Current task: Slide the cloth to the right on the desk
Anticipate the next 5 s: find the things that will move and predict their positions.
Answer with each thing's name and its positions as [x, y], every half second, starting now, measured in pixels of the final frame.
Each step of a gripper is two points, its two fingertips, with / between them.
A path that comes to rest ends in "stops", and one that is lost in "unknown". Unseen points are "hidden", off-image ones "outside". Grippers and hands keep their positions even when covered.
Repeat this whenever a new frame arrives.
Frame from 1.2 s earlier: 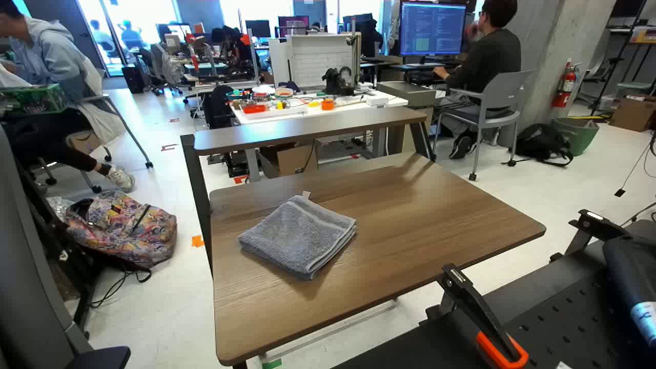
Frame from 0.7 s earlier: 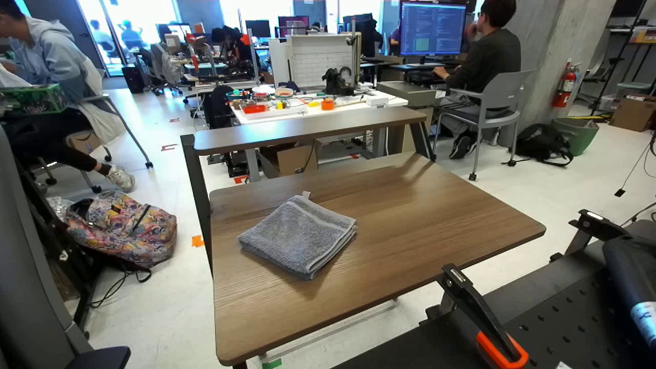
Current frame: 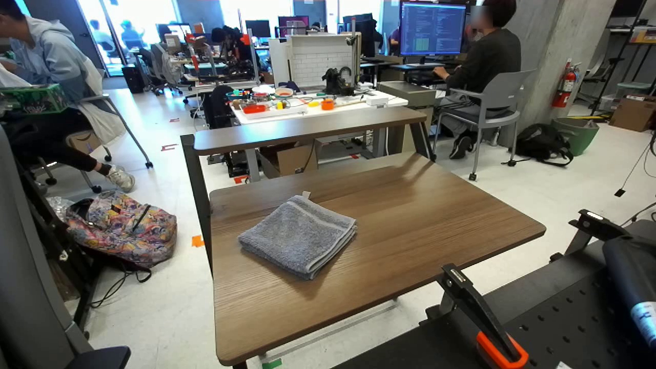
folded gray cloth: [299, 235] [299, 235] [299, 235] [299, 235] [299, 235] [299, 235] [299, 235] [299, 235] [311, 231] [332, 223] [375, 208]
gripper: outside outside [582, 45]/[510, 30] [420, 111]/[348, 106] [352, 161]/[291, 159] [326, 196]/[272, 198] [311, 211]/[262, 213] [308, 221]/[262, 224] [316, 228]/[273, 231] [341, 218]/[300, 221] [386, 205]/[349, 204]

